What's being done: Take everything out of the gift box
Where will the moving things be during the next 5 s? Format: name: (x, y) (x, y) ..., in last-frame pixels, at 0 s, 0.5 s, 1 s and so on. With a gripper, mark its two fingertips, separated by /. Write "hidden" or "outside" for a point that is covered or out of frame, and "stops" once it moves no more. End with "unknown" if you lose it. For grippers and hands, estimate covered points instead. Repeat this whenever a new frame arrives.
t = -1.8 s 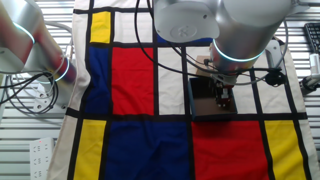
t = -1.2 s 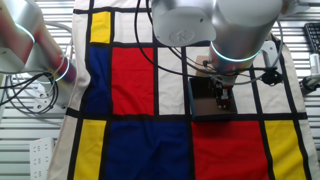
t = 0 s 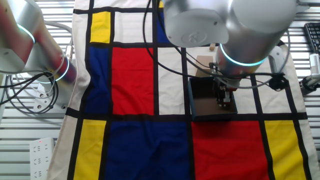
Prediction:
gripper: (218, 90)/(219, 101) (220, 89)/(221, 100) (222, 88)/(223, 99) (225, 87)/(225, 97) (227, 83)/(227, 94) (235, 85)/(233, 96) (237, 71)/(234, 87) (241, 65)/(240, 79) (241, 59)/(243, 71) (239, 58)/(243, 69) (231, 66)/(234, 78)

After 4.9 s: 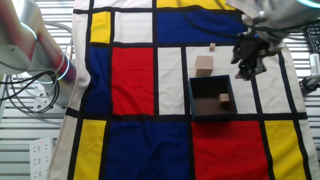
gripper: (236, 64)/(239, 76) (228, 70)/(230, 82) (222, 75)/(224, 86) (221, 80)/(223, 91) (221, 84)/(222, 94) (220, 88)/(222, 98) (221, 89)/(223, 99) (224, 91)/(225, 97) (224, 91)/(226, 101) (224, 89)/(226, 104) (225, 91)/(226, 101)

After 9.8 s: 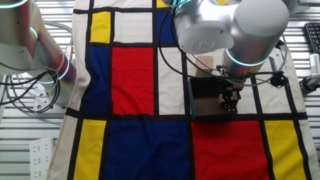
medium wooden cube: (224, 98) (224, 98) (224, 98) (224, 98) (224, 98) (224, 98) (222, 94) (220, 90) (219, 84) (224, 66) (228, 58)
gripper: (225, 87)/(228, 106) (224, 88)/(227, 108) (225, 87)/(228, 107) (225, 88)/(228, 107) (226, 90)/(228, 106) (226, 93)/(227, 103) (226, 94)/(227, 101) (222, 91)/(223, 97) (221, 80)/(222, 87) (226, 60)/(226, 66) (229, 53)/(229, 59)

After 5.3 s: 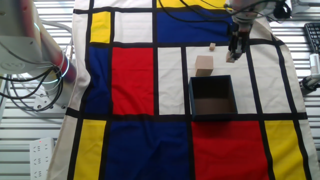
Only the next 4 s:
medium wooden cube: (231, 57) (232, 61) (233, 62) (226, 68) (225, 67) stops
gripper: (233, 53)/(233, 59) (234, 57)/(235, 63) (235, 58)/(235, 64) (233, 58)/(234, 65) (233, 52)/(235, 69) (234, 53)/(236, 69) (233, 54)/(236, 67) stops

